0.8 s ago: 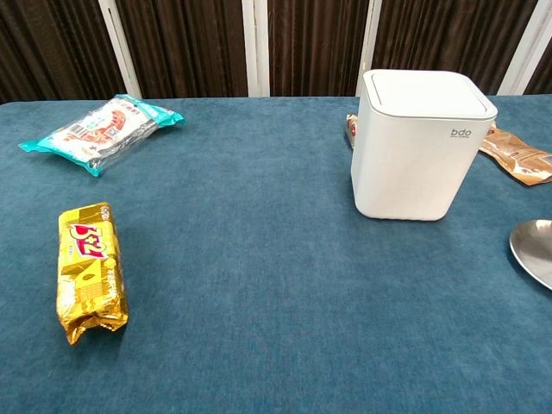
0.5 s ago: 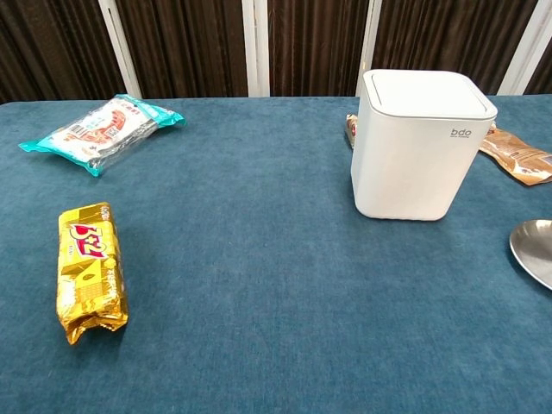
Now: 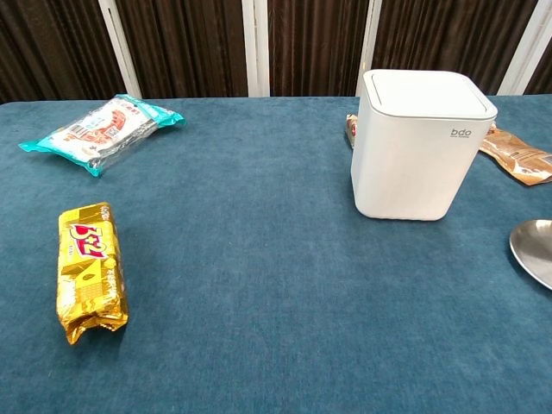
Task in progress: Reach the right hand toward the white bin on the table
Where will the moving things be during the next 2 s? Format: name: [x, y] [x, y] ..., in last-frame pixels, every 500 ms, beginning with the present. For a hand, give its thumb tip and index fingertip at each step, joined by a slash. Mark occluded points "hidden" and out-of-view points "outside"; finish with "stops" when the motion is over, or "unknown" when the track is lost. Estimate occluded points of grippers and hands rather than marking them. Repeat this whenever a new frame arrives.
black and white five-fingered robot hand: outside outside outside [541, 101]/[457, 52] [505, 134]/[420, 91]

